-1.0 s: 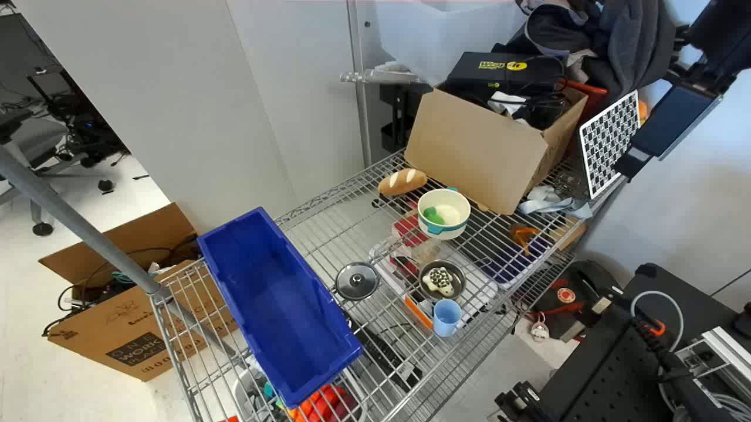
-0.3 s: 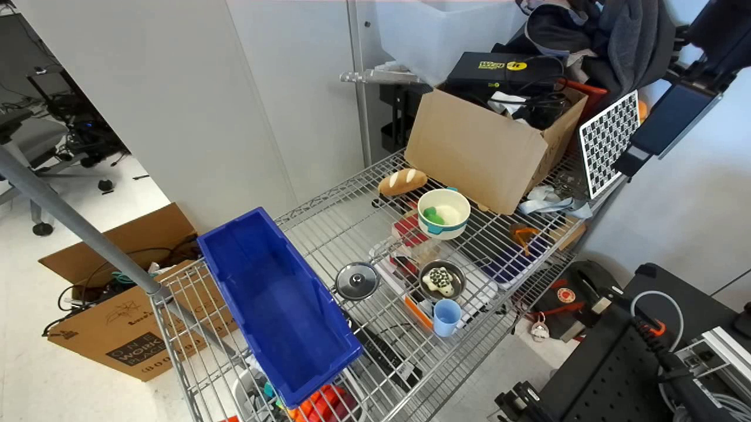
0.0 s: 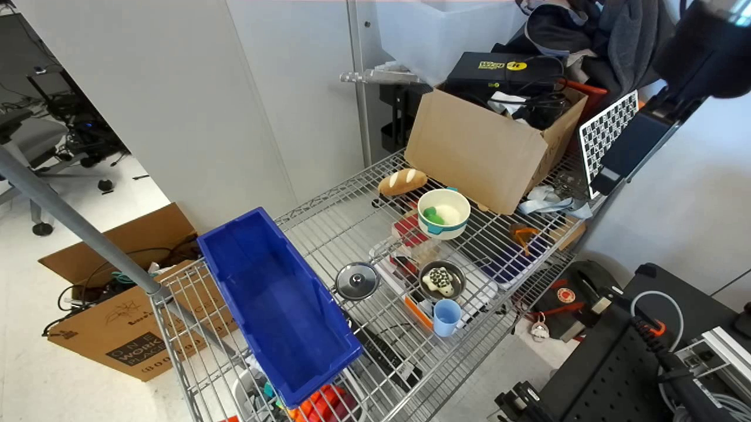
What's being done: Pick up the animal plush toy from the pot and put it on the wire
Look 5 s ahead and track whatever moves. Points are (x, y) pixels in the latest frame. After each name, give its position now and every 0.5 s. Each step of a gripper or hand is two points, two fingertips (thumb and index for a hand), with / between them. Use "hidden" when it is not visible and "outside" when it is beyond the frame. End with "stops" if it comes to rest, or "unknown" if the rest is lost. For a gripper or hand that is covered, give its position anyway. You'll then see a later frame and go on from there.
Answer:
gripper: (634, 154)/(600, 187) (563, 190)/(526, 219) (505, 216)/(471, 243) (485, 235)/(451, 261) (475, 246)/(442, 270) (468, 254)/(435, 277) (460, 261)/(431, 280) (452, 271)/(442, 278) (447, 278)/(447, 278) (444, 275)/(443, 275) (439, 266)/(438, 266)

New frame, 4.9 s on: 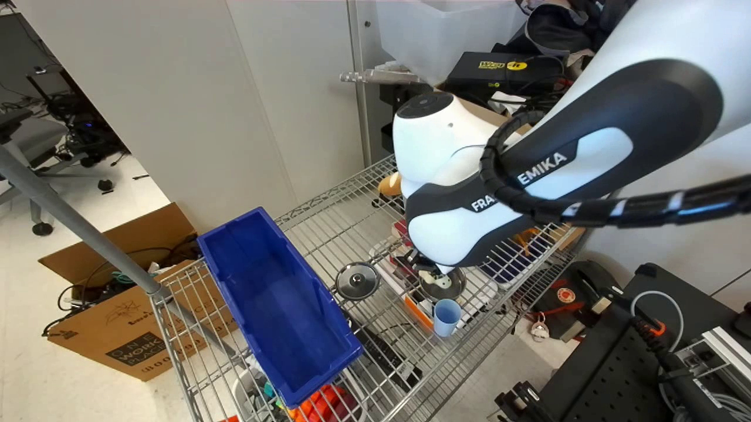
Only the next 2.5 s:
spotted animal plush toy: (434, 274) (406, 248) (384, 234) (380, 244) stops
human hand: outside outside (743, 227)/(729, 220) (724, 241)/(693, 241) outside outside
gripper: (439, 269)/(439, 270) (416, 236)/(416, 237) (383, 225)/(382, 225) (387, 241)/(386, 242) (392, 234)/(377, 242) (389, 215)/(357, 234)

